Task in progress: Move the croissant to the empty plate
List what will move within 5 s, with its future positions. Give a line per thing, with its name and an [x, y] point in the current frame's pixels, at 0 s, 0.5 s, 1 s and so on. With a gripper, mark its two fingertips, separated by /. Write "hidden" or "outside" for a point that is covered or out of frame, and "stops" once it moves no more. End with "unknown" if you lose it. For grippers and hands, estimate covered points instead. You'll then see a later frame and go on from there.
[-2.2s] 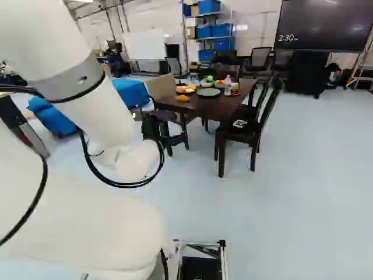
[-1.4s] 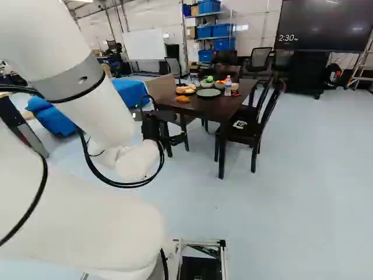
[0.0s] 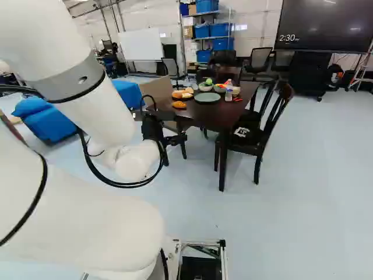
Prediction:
golden croissant: [179, 105] [177, 108] [175, 111] [174, 115] [173, 119] [172, 123] [172, 128] [171, 133] [172, 138] [173, 142] [173, 142]

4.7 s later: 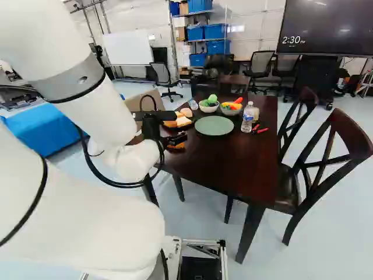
black gripper with orange fingertips: [157, 135]/[185, 135] [157, 132]/[186, 132] [160, 121]/[188, 122] [161, 122]/[189, 122] [160, 124]/[188, 125] [159, 127]/[188, 127] [158, 131]/[187, 131] [157, 135]/[186, 134] [156, 138]/[186, 136] stops

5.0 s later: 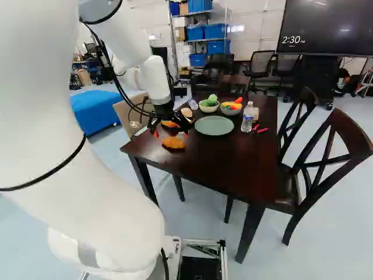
black gripper with orange fingertips: [157, 138]/[186, 138] [158, 137]/[187, 136] [157, 138]/[187, 134] [156, 141]/[186, 132] [158, 143]/[184, 129] [160, 145]/[180, 127] [163, 146]/[177, 125] stops

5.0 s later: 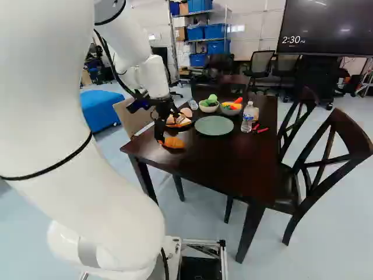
golden croissant: [173, 142] [173, 142] [173, 142] [173, 142] [173, 142] [173, 143] [173, 143] [174, 142] [175, 135] [179, 126] [186, 116]
black gripper with orange fingertips: [161, 145]/[176, 125] [162, 146]/[177, 128] [163, 148]/[177, 131] [164, 148]/[177, 132] [166, 146]/[175, 135] [167, 145]/[174, 136] [167, 145]/[174, 136] [168, 143]/[175, 135] [169, 137]/[176, 128] [173, 128]/[180, 119] [180, 118]/[187, 109]

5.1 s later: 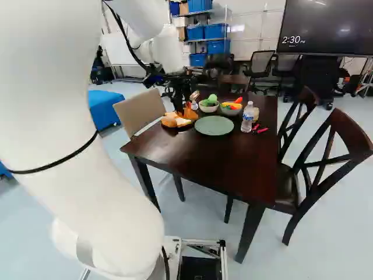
golden croissant: [187, 114] [194, 111] [203, 108] [211, 108] [212, 114] [212, 119] [211, 123] stops
black gripper with orange fingertips: [181, 116]/[189, 107] [189, 113]/[196, 104] [198, 108]/[205, 102] [205, 109]/[213, 103] [207, 114]/[215, 108] [206, 119]/[215, 111] [204, 122]/[217, 111] [203, 122]/[218, 109] [203, 119]/[217, 105] [202, 114]/[216, 100] [201, 116]/[215, 101]

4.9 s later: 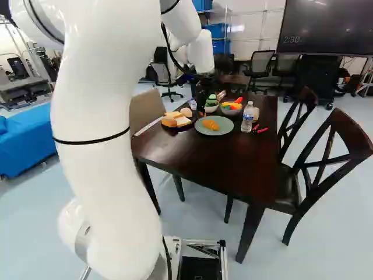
black gripper with orange fingertips: [202, 115]/[216, 101] [199, 119]/[215, 103] [196, 126]/[213, 108] [191, 131]/[210, 111] [187, 134]/[208, 113] [185, 135]/[206, 114] [182, 136]/[204, 116] [179, 137]/[202, 118] [176, 138]/[201, 120] [172, 136]/[198, 122] [169, 132]/[195, 124]

